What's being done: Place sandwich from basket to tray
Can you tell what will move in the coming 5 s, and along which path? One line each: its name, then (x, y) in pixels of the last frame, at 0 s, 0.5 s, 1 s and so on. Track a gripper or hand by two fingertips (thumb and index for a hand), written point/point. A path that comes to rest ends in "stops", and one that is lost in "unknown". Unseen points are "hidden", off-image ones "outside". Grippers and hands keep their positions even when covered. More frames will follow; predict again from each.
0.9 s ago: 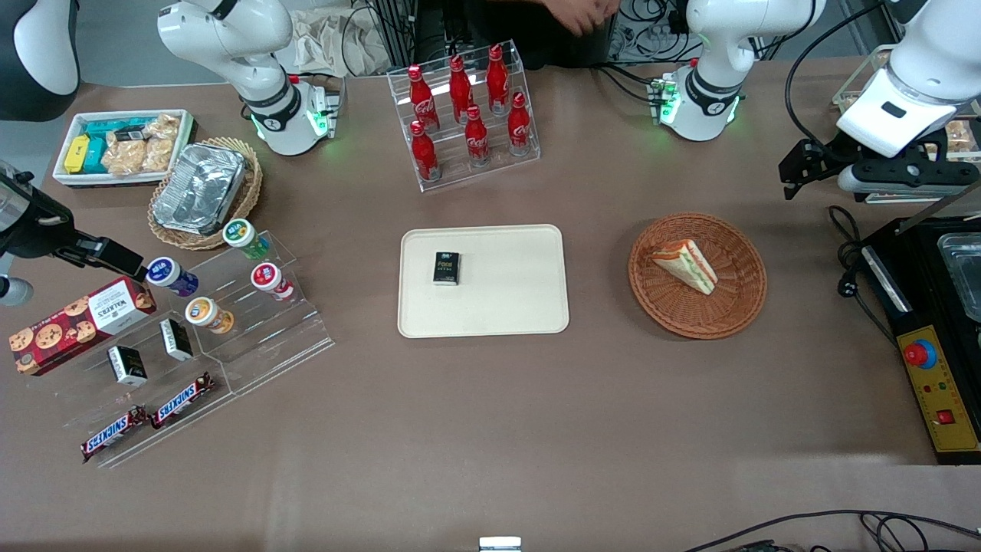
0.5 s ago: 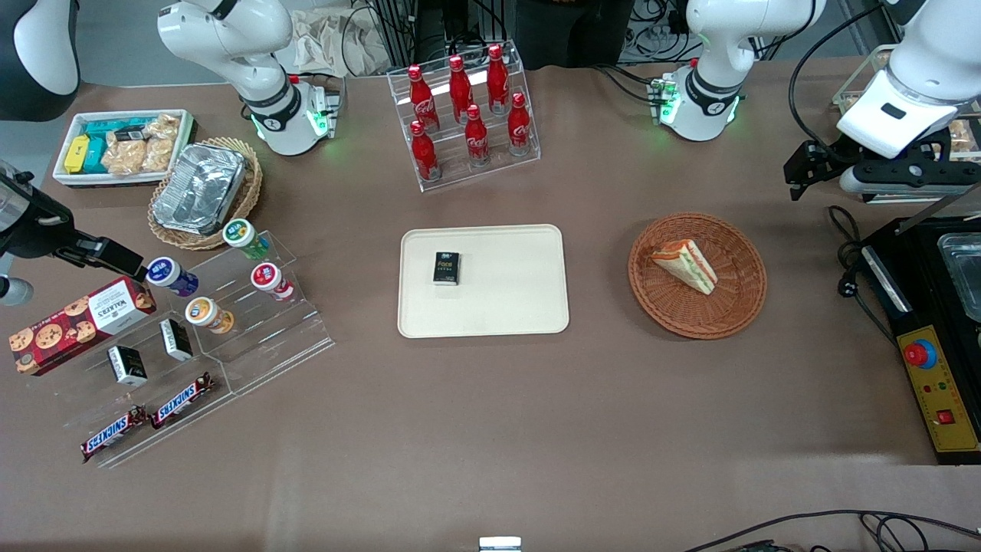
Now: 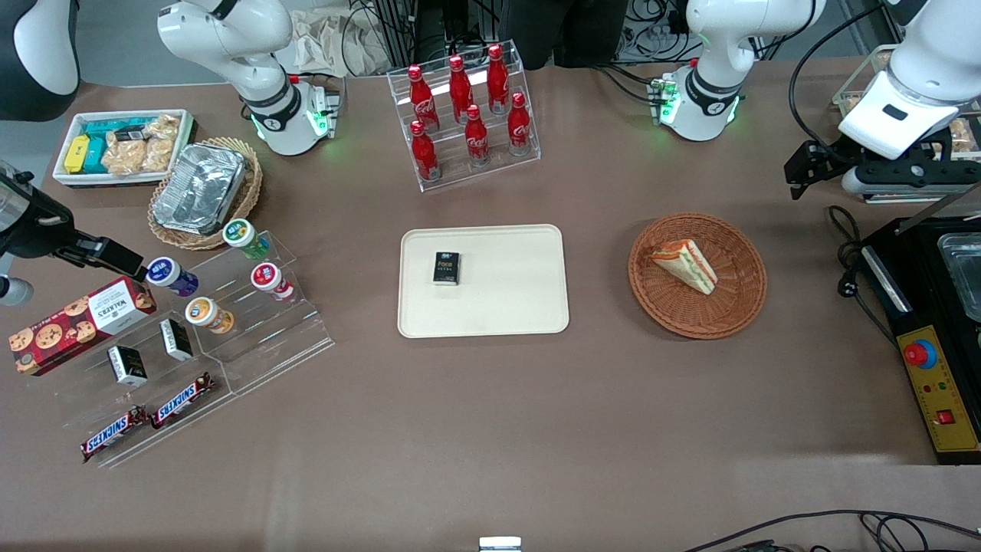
triangular sandwich: (685, 264) (685, 264) (685, 264) (685, 264) (685, 264) (685, 264) (685, 264) (692, 263) (703, 261) (713, 260) (685, 254)
human hand: outside outside (480, 2)/(475, 8) (473, 2)/(468, 11) (476, 5)/(469, 16) (473, 7)/(466, 18) (474, 9)/(467, 19) (463, 11)/(456, 22) (447, 14)/(440, 26) (431, 18)/(424, 30) (428, 17)/(422, 29)
gripper: (794, 194)/(858, 194) (786, 192)/(845, 178) (761, 195)/(810, 173) (735, 218)/(777, 194) (703, 246)/(736, 219) (684, 266)/(713, 239) (679, 265)/(706, 239) (674, 271)/(698, 247) (683, 269)/(691, 260) (702, 265)/(708, 258) (700, 252)/(708, 246)

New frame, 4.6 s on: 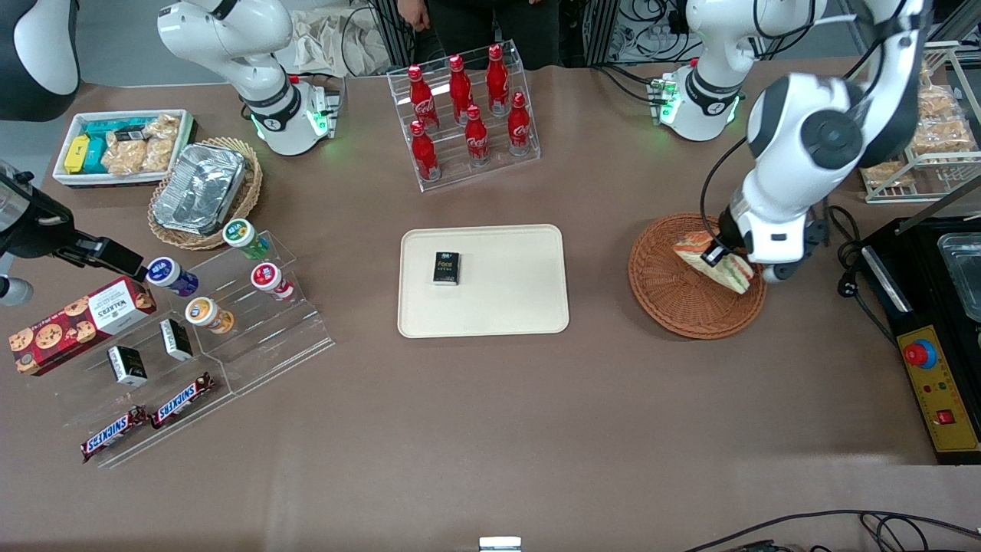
triangular sandwich: (716, 259) (672, 252) (627, 246) (572, 250) (545, 268) (538, 275) stops
human hand: (426, 18)/(420, 31) (429, 17)/(422, 28) (431, 16)/(425, 26) (432, 17)/(426, 29) (432, 17)/(426, 29) (432, 17)/(426, 29) (435, 16)/(429, 27) (446, 11)/(441, 21) (464, 5)/(459, 14) (498, 2)/(494, 9) outside
gripper: (710, 259)/(716, 252) (688, 248)/(696, 244) (618, 229)/(628, 228) (559, 224)/(569, 225) (537, 253)/(546, 255) (531, 262)/(540, 263) (525, 265)/(549, 269) (537, 265)/(582, 269) (627, 268)/(680, 263) (675, 254)/(731, 251) (721, 243)/(781, 240)

